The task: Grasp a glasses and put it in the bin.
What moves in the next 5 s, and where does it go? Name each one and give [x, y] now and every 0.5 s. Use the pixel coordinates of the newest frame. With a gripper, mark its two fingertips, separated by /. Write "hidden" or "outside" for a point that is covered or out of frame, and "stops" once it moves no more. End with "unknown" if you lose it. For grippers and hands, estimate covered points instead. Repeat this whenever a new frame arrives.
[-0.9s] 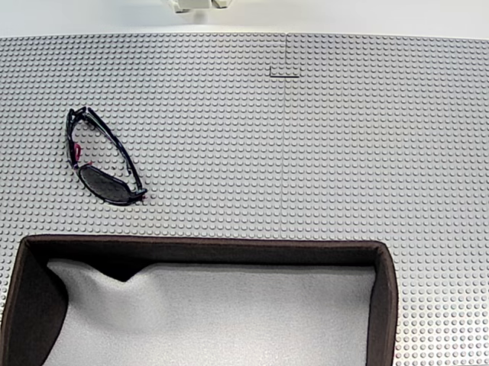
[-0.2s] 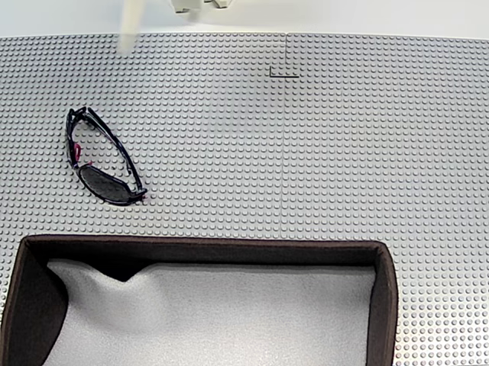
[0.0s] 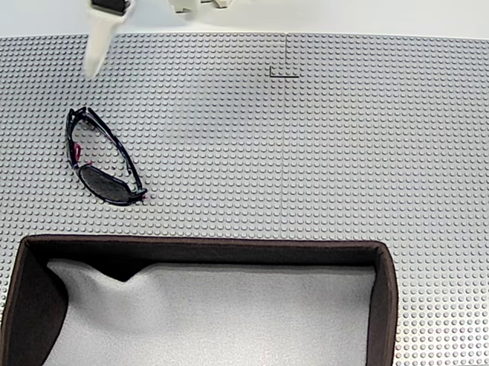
black sunglasses with pink accents: [102, 160] [102, 160] [105, 157] [116, 140] [108, 131] [99, 109] [116, 109] [114, 181] [111, 226] [125, 269] [164, 309]
white robot gripper: [89, 78]/[95, 76] [58, 113]/[70, 108] [59, 122]/[78, 113] [64, 127]/[78, 118] [63, 122]/[74, 115] [65, 79]/[74, 76] [77, 75]/[84, 74] [79, 158]/[85, 154] [84, 205]/[91, 201] [93, 202]/[99, 198] [106, 122]/[111, 119]

